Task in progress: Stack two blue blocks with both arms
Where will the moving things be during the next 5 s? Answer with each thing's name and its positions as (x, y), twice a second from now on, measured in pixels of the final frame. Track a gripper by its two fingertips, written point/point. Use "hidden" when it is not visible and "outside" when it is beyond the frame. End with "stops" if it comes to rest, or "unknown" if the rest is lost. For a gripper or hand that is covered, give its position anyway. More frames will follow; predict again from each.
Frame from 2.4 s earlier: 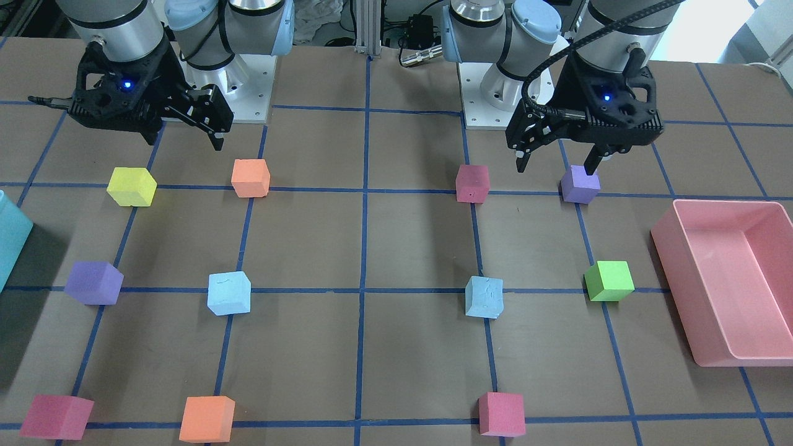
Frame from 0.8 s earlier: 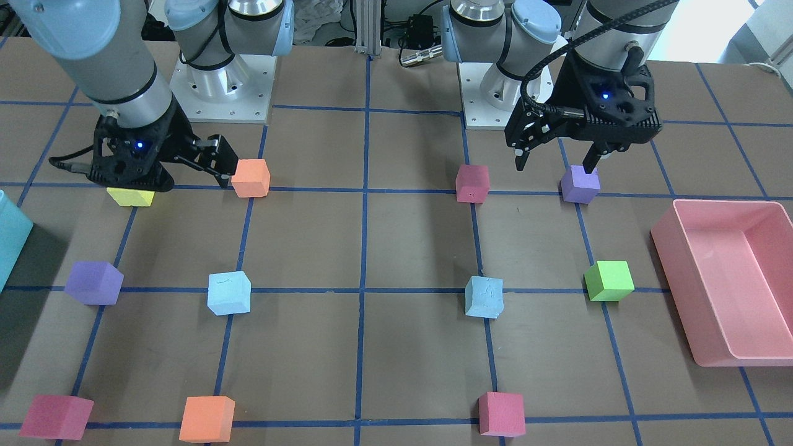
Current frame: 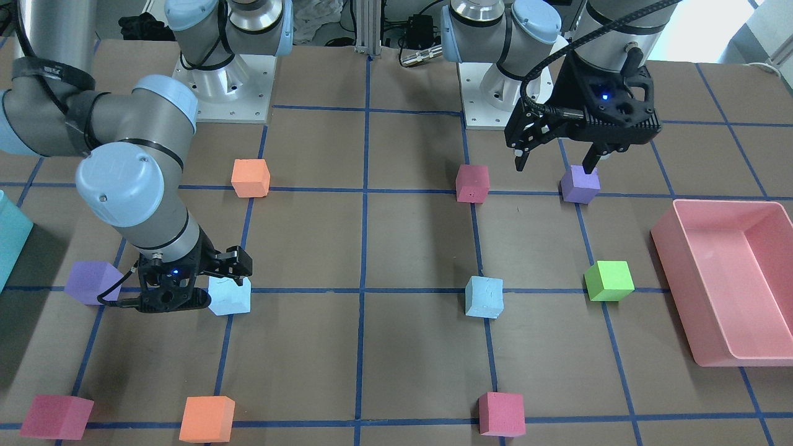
light blue block: (229, 292) (229, 292) (260, 296) (296, 301) (331, 305) (355, 306) (357, 299) stops
robot's left gripper: (582, 170)/(520, 168) (582, 171)/(520, 168) (582, 171)/(520, 168) (582, 171)/(520, 168) (582, 171)/(520, 168) (582, 171)/(520, 168) (582, 171)/(520, 168) (581, 176)/(520, 174) (570, 223)/(512, 220) (539, 277)/(488, 274) (514, 298)/(468, 295)
robot's right gripper: (239, 280)/(185, 285) (249, 291)/(203, 296) (243, 294)/(213, 297) (273, 302)/(245, 300) (339, 301)/(311, 299) (370, 303)/(344, 302) (371, 298)/(345, 296) (373, 297)/(344, 296) (380, 297)/(333, 295) (327, 290)/(274, 285) (251, 226)/(192, 220)

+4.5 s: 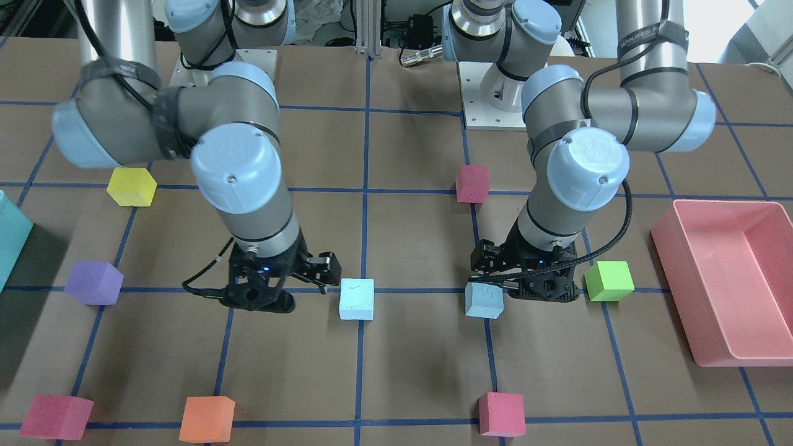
light blue block: (484, 297) (484, 298) (478, 300) (461, 302) (395, 297) hidden hidden hidden hidden hidden hidden
robot's left gripper: (537, 279)/(486, 276) (514, 299)/(468, 295) (500, 304)/(469, 302) (480, 307)/(452, 307) (414, 299)/(384, 300) (375, 297)/(347, 299) (371, 294)/(344, 295) (369, 294)/(342, 296) (372, 294)/(341, 296) (388, 290)/(338, 293) (465, 259)/(408, 257)
robot's right gripper: (322, 289)/(269, 284) (249, 223)/(190, 217) (241, 173)/(180, 168) (239, 161)/(176, 157) (238, 155)/(176, 152) (242, 145)/(180, 143) (237, 133)/(175, 135) (229, 133)/(167, 134) (225, 135)/(162, 135) stops

